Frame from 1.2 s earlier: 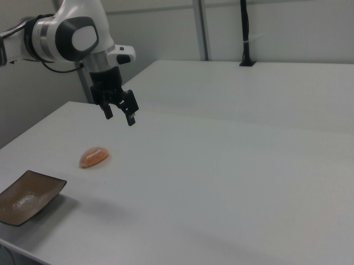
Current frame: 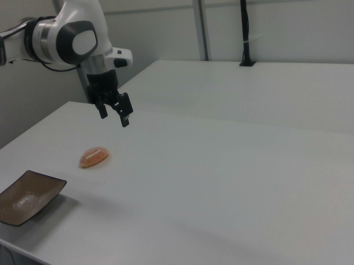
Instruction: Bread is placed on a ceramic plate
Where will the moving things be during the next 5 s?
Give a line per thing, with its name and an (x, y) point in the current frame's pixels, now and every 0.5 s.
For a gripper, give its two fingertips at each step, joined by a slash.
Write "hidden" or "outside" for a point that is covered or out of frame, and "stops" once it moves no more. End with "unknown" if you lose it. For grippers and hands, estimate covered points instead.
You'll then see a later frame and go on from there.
bread roll: (94, 157) (94, 157) (94, 157) (94, 157) (95, 157) (95, 155) (90, 140) (61, 150) (39, 161) (34, 177) (29, 193)
gripper: (126, 125)/(106, 118) (106, 131)/(92, 121) (91, 147)/(81, 135) (95, 154)/(85, 144) (99, 161)/(91, 152) (98, 159)/(94, 155) (95, 140)/(91, 136) (68, 141)/(62, 138) (38, 164)/(31, 162) (27, 189)/(19, 188) (30, 189)/(13, 187)

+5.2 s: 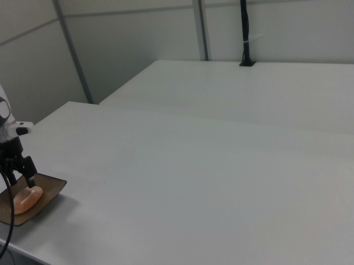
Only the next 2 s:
gripper: (31, 186)/(14, 184) (43, 169)/(26, 165) (82, 135)/(63, 132) (110, 127)/(90, 123) (125, 124)/(102, 119)

